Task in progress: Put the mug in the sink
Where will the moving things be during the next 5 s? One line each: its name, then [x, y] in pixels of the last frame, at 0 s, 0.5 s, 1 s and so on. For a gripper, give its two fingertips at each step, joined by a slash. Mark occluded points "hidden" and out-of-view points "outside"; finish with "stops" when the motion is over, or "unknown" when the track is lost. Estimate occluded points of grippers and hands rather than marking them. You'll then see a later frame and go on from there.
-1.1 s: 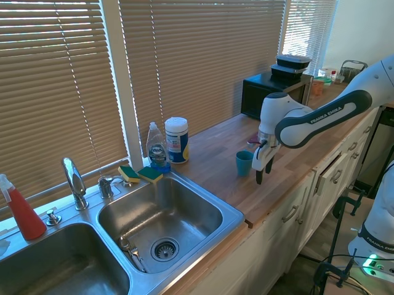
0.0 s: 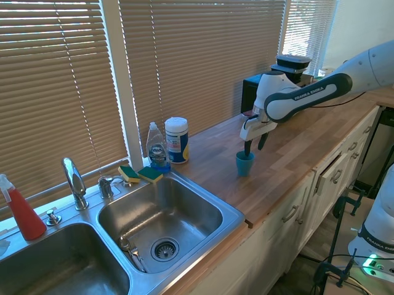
teal mug: [244, 163] [244, 163] [244, 163] [244, 163] [244, 164] [243, 164] [229, 164] [197, 180] [165, 210] [156, 224] [155, 228]
gripper: [259, 148]/[247, 154] [258, 154]/[245, 159] [259, 162]/[246, 167] [256, 164]/[247, 168] [252, 166]/[249, 167] [248, 165]/[248, 166] [236, 163]/[236, 163] [201, 176]/[201, 176] [169, 210]/[169, 210] [162, 224]/[162, 224] [162, 227]/[162, 227]

